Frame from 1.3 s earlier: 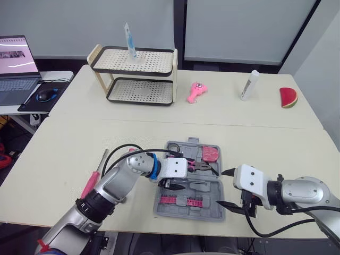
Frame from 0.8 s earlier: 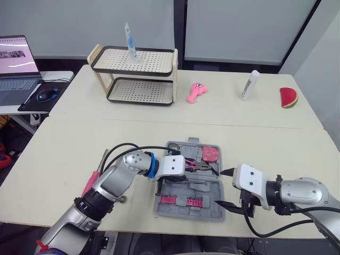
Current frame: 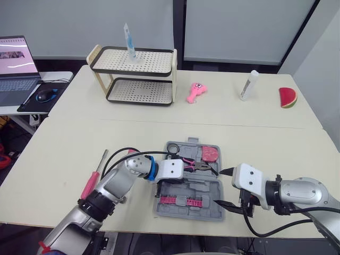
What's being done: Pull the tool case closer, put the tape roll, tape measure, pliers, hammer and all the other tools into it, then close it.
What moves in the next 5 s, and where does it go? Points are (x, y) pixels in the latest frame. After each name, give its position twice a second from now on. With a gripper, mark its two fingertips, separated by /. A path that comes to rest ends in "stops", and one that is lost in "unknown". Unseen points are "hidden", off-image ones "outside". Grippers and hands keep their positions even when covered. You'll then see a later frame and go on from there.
pink-handled claw hammer: (121, 177) (121, 177) (121, 177) (121, 177) (121, 177) (121, 177) (121, 177) (121, 177) (123, 176) (125, 175) (127, 173)
left gripper: (185, 182)/(186, 180) (145, 190)/(139, 185) (105, 198)/(92, 189) (65, 206)/(45, 194) (87, 195)/(66, 187) (109, 185)/(87, 179) (128, 177)/(105, 173) (136, 178)/(112, 174) (135, 177)/(116, 173) (133, 175)/(119, 173) (130, 173)/(123, 173)
right gripper: (213, 200)/(219, 173) (225, 200)/(230, 172) (237, 200)/(240, 171) (250, 199)/(251, 171) (238, 198)/(238, 168) (227, 197)/(225, 165) (218, 195)/(215, 163) (216, 195)/(213, 163) (216, 196)/(213, 164) (216, 198)/(214, 165) (217, 199)/(215, 166)

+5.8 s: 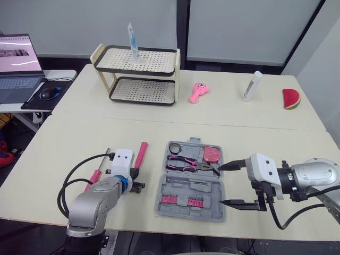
pink-handled claw hammer: (137, 169) (135, 169) (136, 169) (135, 169) (136, 169) (136, 165) (134, 160) (133, 154) (139, 147) (144, 145) (139, 149)
left gripper: (139, 169)/(132, 168) (146, 169)/(127, 167) (137, 170)/(125, 154) (140, 166)/(122, 153) (142, 169)/(125, 164) (139, 171)/(128, 166) (137, 166)/(129, 163) (136, 161)/(130, 159) (142, 153)/(137, 153) (149, 148)/(144, 151) (143, 149)/(139, 151)
right gripper: (219, 202)/(217, 169) (219, 201)/(218, 168) (216, 197)/(216, 165) (206, 192)/(208, 161) (197, 192)/(201, 162) (194, 193)/(198, 162) (193, 193)/(197, 162) (192, 192)/(196, 162) (192, 190)/(196, 160) stops

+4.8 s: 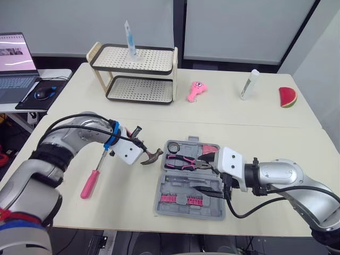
pink-handled claw hammer: (140, 145) (136, 155) (132, 164) (132, 167) (133, 166) (133, 165) (133, 166) (132, 166) (149, 179) (182, 192) (191, 192)
left gripper: (144, 147)/(141, 150) (142, 152)/(137, 153) (139, 156)/(134, 155) (138, 157)/(132, 154) (142, 157)/(128, 152) (146, 157)/(126, 150) (146, 157)/(130, 152) (143, 156)/(139, 154) (164, 179)/(162, 173) (198, 196)/(198, 190) (207, 195)/(207, 189)
right gripper: (192, 187)/(197, 158) (191, 188)/(195, 159) (189, 189)/(193, 160) (189, 189)/(193, 160) (189, 186)/(194, 157) (190, 184)/(195, 155) (190, 185)/(195, 155) (195, 186)/(201, 156) (222, 197)/(225, 166) (236, 207)/(238, 177) (237, 208)/(240, 178)

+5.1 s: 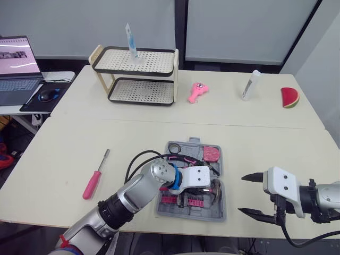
left gripper: (207, 194)/(207, 189) (207, 195)/(208, 186) (208, 197)/(211, 168) (193, 191)/(193, 188) (193, 192)/(193, 190) (177, 177)/(177, 175) (145, 174)/(140, 171) (86, 191)/(70, 185) (63, 204)/(42, 196) (78, 197)/(56, 192) (99, 180)/(77, 178)
right gripper: (237, 208)/(241, 178) (237, 207)/(241, 177) (236, 207)/(239, 177) (233, 205)/(237, 175) (233, 205)/(237, 176) (229, 197)/(234, 167) (236, 194)/(242, 166) (260, 201)/(268, 176) (276, 208)/(286, 184) (229, 189)/(232, 158) (215, 188)/(214, 156)

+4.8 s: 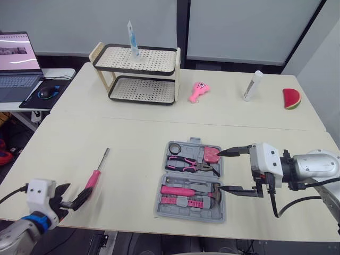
pink-handled screwdriver: (94, 176) (94, 176) (95, 175) (125, 187) (155, 199) (186, 211) (183, 210) (183, 210) (186, 211) stops
left gripper: (93, 186)/(71, 183) (108, 171)/(86, 170) (106, 173)/(90, 173) (134, 187)/(124, 184) (162, 201)/(157, 196) (190, 215)/(190, 208) (188, 214)/(188, 207) (186, 215)/(188, 205) (187, 219)/(189, 197) (181, 214)/(181, 200) (180, 209)/(180, 207)
right gripper: (217, 187)/(216, 155) (212, 191)/(211, 158) (211, 191)/(210, 159) (221, 202)/(221, 169) (231, 213)/(232, 180) (242, 224)/(243, 190) (241, 222)/(243, 189) (240, 221)/(242, 188) (239, 220)/(241, 187) (237, 218)/(239, 185) (234, 217)/(236, 184)

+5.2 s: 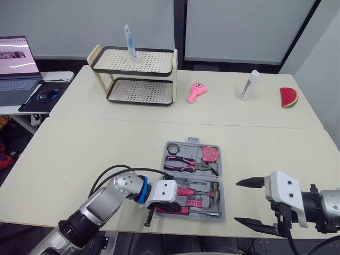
pink-handled claw hammer: (191, 192) (191, 192) (191, 192) (191, 192) (190, 194) (190, 200) (190, 208) (191, 211) (191, 210) (192, 208) (192, 207)
pink-handled screwdriver: (187, 211) (187, 211) (187, 211) (187, 211) (186, 213) (186, 219) (187, 229) (188, 233) (188, 231) (189, 229) (189, 228)
grey tool case: (190, 181) (190, 181) (190, 181) (190, 181) (190, 182) (189, 187) (190, 195) (191, 199) (192, 198) (192, 196) (192, 194)
left gripper: (182, 210)/(182, 207) (165, 186)/(165, 184) (159, 173)/(159, 172) (161, 173)/(161, 171) (165, 174)/(165, 172) (165, 180)/(164, 178) (165, 187)/(164, 185) (165, 191)/(164, 189) (166, 189)/(165, 187) (166, 187)/(165, 185) (167, 186)/(166, 184)
right gripper: (233, 218)/(235, 184) (234, 200)/(240, 171) (233, 187)/(237, 173) (225, 182)/(226, 178) (219, 181)/(219, 179) (216, 183)/(216, 182) (217, 191)/(218, 190) (217, 194)/(218, 192) (218, 193)/(219, 191) (218, 191)/(219, 190) (218, 190)/(219, 189)

